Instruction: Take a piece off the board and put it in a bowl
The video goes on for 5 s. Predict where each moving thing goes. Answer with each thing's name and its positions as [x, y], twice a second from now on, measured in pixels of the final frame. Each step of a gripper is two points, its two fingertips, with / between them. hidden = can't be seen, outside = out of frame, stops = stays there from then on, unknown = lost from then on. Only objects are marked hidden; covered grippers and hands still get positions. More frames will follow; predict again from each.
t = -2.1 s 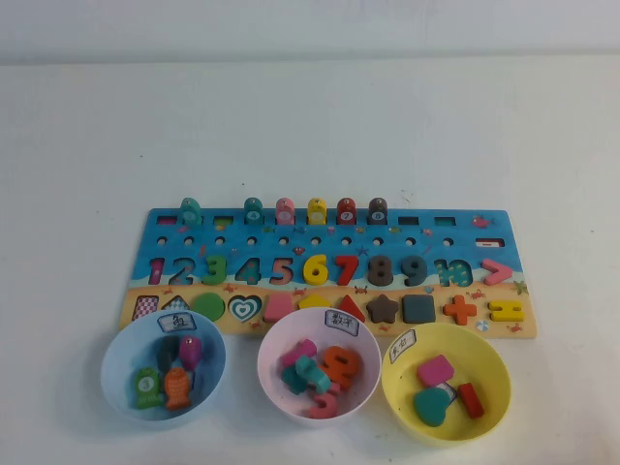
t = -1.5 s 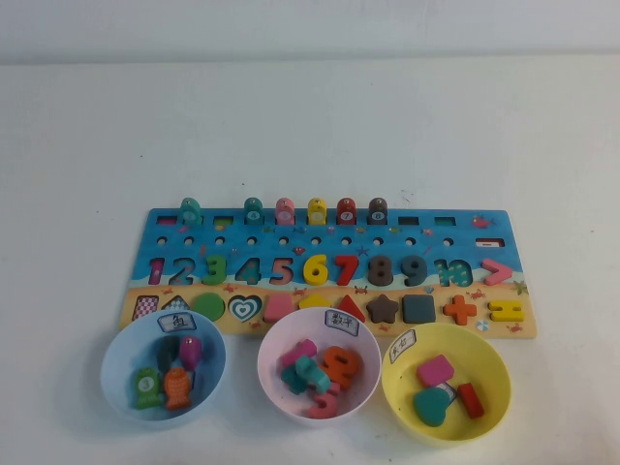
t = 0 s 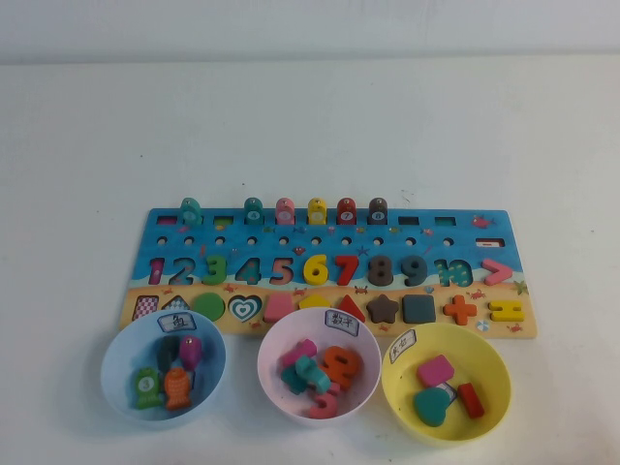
robot's right gripper: outside outside outside outside outside [604, 249]/[604, 249] [539, 302]/[539, 302] [514, 313]/[511, 276] [524, 301]/[519, 271] [517, 313]/[511, 283] [528, 316]/[523, 287]

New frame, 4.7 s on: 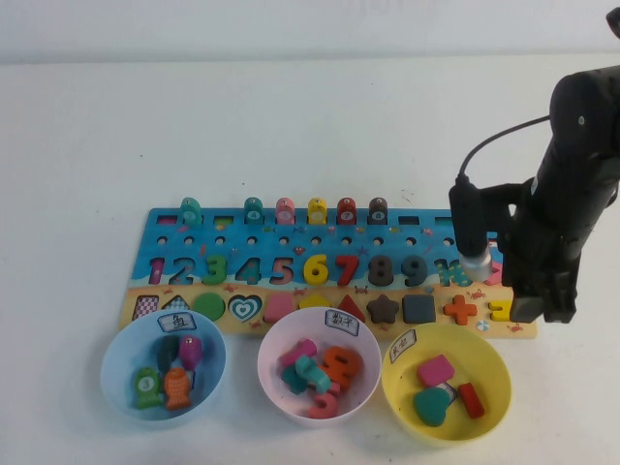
yellow equals-sign piece: [506, 311] [506, 311] [506, 311] [506, 311] [506, 311] [505, 309] [504, 307] [510, 292] [430, 351] [409, 380] [409, 383]
robot's right gripper: [520, 318]/[513, 289] [510, 295]/[509, 265] [511, 318]/[507, 289] [508, 323]/[505, 297] [507, 321]/[505, 304] [506, 318]/[504, 301] [504, 316]/[502, 299] [514, 295]/[512, 277] [437, 364]/[430, 343] [432, 389]/[428, 344] [451, 308]/[451, 307]

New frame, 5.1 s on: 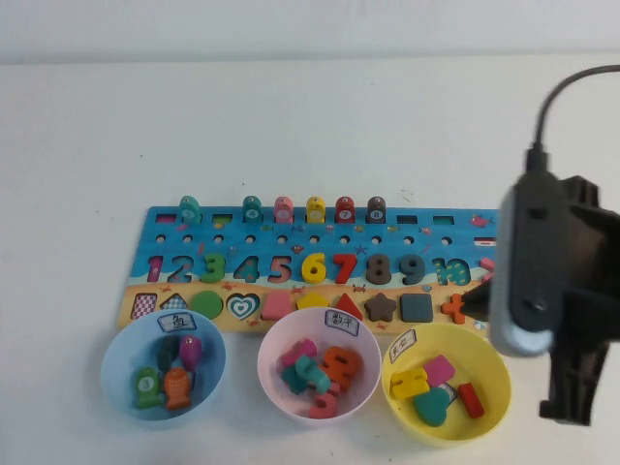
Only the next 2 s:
robot's right gripper: [472, 308]/[472, 307] [584, 317]/[584, 317] outside outside outside

